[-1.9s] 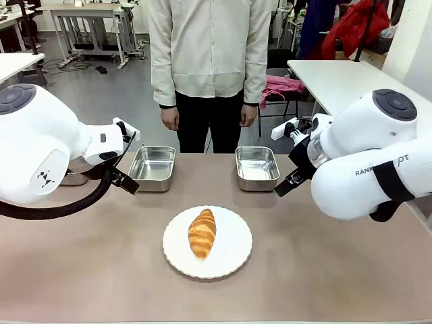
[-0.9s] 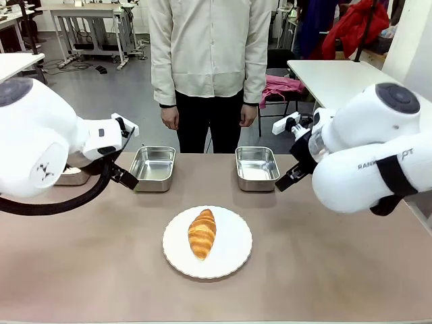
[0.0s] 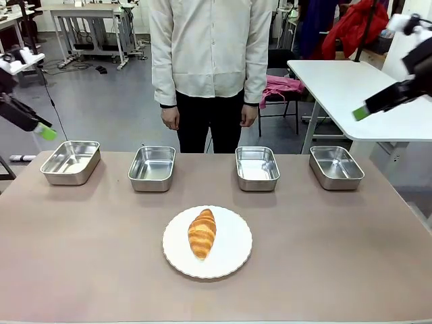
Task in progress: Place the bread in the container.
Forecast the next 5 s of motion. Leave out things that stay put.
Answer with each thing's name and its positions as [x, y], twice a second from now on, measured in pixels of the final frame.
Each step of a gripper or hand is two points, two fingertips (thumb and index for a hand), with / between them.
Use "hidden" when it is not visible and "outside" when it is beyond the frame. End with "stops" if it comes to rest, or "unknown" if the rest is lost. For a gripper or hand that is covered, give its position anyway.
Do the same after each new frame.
robot's left gripper: [58, 140]/[54, 129] [49, 141]/[48, 129] [35, 136]/[36, 126] [5, 118]/[12, 109] [2, 102]/[9, 95] [6, 95]/[11, 94] stops
robot's right gripper: [379, 114]/[353, 120] [388, 116]/[363, 122] [400, 118]/[380, 123] [423, 106]/[412, 108] [427, 101]/[417, 102] outside/[425, 98] stops

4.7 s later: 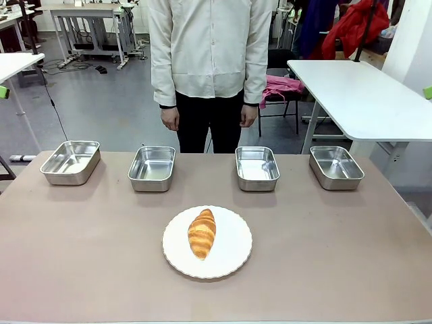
hand on the left: [177, 129]/[173, 130] [177, 129]/[173, 130] [177, 129]/[173, 130] [177, 128]/[173, 130] [177, 128]/[173, 130] [177, 128]/[173, 130] [177, 128]/[173, 130] [177, 129]/[173, 130] [171, 132]/[166, 136] [166, 136]/[158, 142] [165, 139]/[159, 146]
hand on the right: [242, 124]/[245, 127] [242, 124]/[245, 127] [242, 124]/[245, 127] [242, 124]/[245, 127] [242, 124]/[245, 127] [242, 124]/[245, 127] [242, 124]/[245, 127] [242, 125]/[245, 128] [246, 125]/[249, 128] [250, 125]/[253, 128] [264, 126]/[266, 129]

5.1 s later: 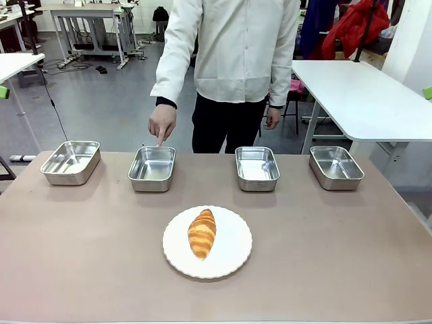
hand on the right: [267, 126]/[269, 129] [271, 128]/[272, 131] [274, 129]/[275, 132] [263, 128]/[265, 131] [248, 125]/[251, 128] [245, 123]/[248, 126] [243, 121]/[246, 123] stops
robot's left gripper: [7, 95]/[11, 94] [7, 95]/[11, 94] [7, 95]/[11, 94] [14, 83]/[13, 85] [82, 89]/[58, 91] [174, 147]/[144, 148] [185, 154]/[155, 155] [191, 165]/[160, 167] [211, 201]/[175, 203] [215, 214]/[179, 214] [223, 226]/[188, 224]

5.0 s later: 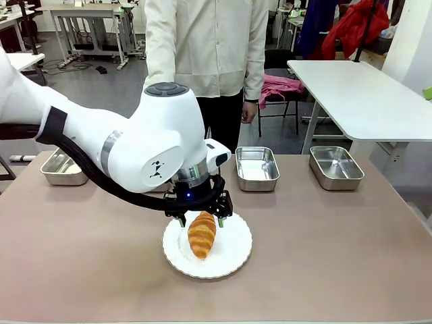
golden croissant: [202, 234] [202, 234] [202, 234] [201, 233] [200, 232] [196, 217] [172, 181] [153, 161] [153, 162] [155, 166] [157, 170]
hand on the left: [164, 136]/[159, 146] [164, 136]/[159, 146] [164, 136]/[159, 146] [164, 136]/[159, 146] [164, 136]/[159, 146] [164, 136]/[159, 146] [165, 132]/[161, 143] [169, 125]/[163, 139] stops
robot's left gripper: [223, 226]/[188, 224] [223, 234]/[189, 231] [221, 238]/[191, 234] [213, 237]/[197, 234] [214, 235]/[194, 232] [213, 229]/[193, 228] [189, 183]/[169, 182] [165, 162]/[147, 161] [168, 164]/[149, 163] [170, 159]/[145, 158] [171, 155]/[144, 154]

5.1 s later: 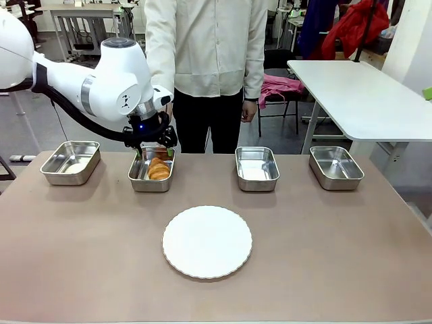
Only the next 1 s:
robot's left gripper: [172, 155]/[145, 154] [171, 156]/[144, 155] [152, 148]/[121, 148]

